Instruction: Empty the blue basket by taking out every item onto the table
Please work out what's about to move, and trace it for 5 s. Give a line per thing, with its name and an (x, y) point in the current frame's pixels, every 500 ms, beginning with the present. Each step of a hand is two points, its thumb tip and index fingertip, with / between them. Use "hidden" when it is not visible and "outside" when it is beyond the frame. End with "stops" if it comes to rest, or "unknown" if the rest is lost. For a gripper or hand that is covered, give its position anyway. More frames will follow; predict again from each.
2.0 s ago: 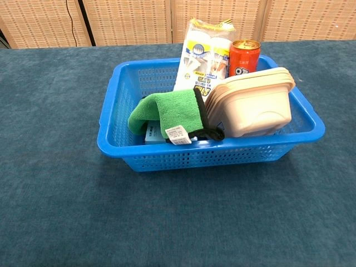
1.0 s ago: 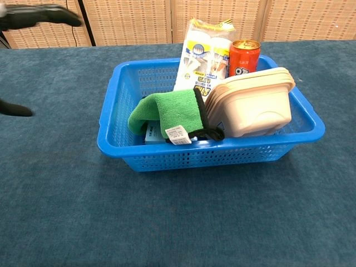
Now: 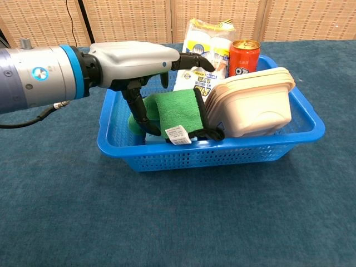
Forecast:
green cloth: (170, 114) (161, 87) (120, 38) (41, 32) (54, 73) (61, 84) stops
pack of white rolls: (201, 70) (202, 71) (198, 72) (197, 74) (196, 74) (190, 75) (190, 75) (190, 75) (190, 70) (173, 27) (108, 10)
left robot hand: (159, 133)/(213, 70) (170, 85)/(186, 58) outside outside outside (113, 16)/(139, 0) (160, 52)/(182, 2) (182, 62)/(200, 21) (189, 49)/(199, 21) outside outside

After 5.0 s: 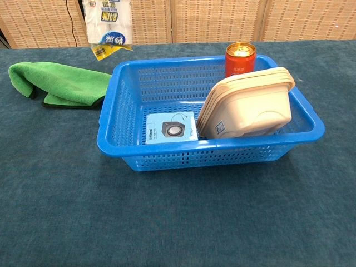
pack of white rolls: (108, 10) (102, 52) (106, 62) stops
stack of beige containers: (247, 105) (247, 105) (247, 105) (247, 105) (247, 105) (247, 105) (247, 105) (243, 99) (238, 73) (260, 21) (248, 3)
light blue speaker box: (171, 133) (171, 133) (171, 133) (171, 133) (171, 133) (171, 133) (171, 133) (170, 133) (165, 130) stops
right robot hand: outside outside outside outside (349, 129)/(297, 50) (315, 144)/(253, 67) (290, 140)/(234, 64) (270, 128)/(225, 57) (252, 108)/(225, 43) outside (244, 11)/(222, 0)

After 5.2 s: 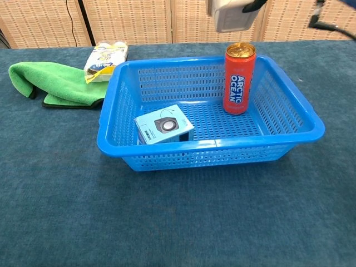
stack of beige containers: (234, 4) (222, 38) stops
orange soda can: (239, 78) (239, 78) (239, 78) (239, 78) (239, 78) (235, 79) (235, 61) (263, 19) (311, 15) (316, 49) (310, 66)
right robot hand: (244, 11)/(222, 0) (232, 30)/(220, 0) (260, 31)/(236, 0) (254, 66)/(224, 17) (248, 78)/(223, 36) (239, 75)/(222, 44) (237, 49)/(225, 28) (243, 17)/(231, 0) outside (320, 36)/(306, 7) (334, 38)/(328, 6)

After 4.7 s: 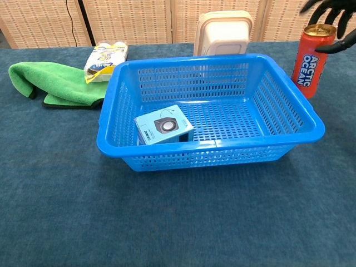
orange soda can: (312, 61) (309, 70) stops
light blue speaker box: (165, 130) (165, 130) (165, 130) (165, 130) (165, 130) (165, 130) (165, 130) (166, 129) (171, 111) (118, 65) (56, 56)
left robot hand: outside outside (33, 75)/(92, 7) (95, 88)/(154, 26) (140, 115)/(186, 59) (166, 136)/(200, 83) (167, 145)/(197, 97) (166, 147)/(193, 100) (177, 128)/(196, 85) (127, 81)/(143, 38) (62, 67)/(80, 19)
right robot hand: (316, 50)/(301, 12) (346, 30)/(347, 2) outside outside outside outside outside outside outside outside outside

